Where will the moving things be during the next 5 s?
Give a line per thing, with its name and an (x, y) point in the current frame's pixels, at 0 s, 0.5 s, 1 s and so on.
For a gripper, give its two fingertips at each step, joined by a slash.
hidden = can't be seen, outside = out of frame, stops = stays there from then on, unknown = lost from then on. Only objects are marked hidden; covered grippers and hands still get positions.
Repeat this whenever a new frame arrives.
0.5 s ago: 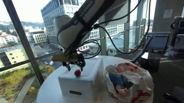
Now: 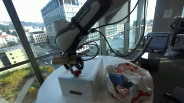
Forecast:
red toy strawberry: (77, 73) (88, 68) (99, 62) (110, 68) (119, 81) (121, 89) stops
gripper: (81, 73)/(73, 73) (80, 70)/(74, 70) (99, 60)/(92, 61) (116, 68)/(108, 70) (124, 80)/(117, 83) (126, 80)/(116, 85) (120, 77)/(109, 81) (116, 83)/(108, 89) (118, 89)/(113, 98) (114, 84)/(111, 95) (113, 85)/(110, 92)

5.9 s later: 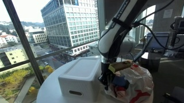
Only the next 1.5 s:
gripper: (107, 89)/(107, 90) (112, 77)/(111, 77) (112, 61)/(112, 61) (111, 68)/(110, 69)

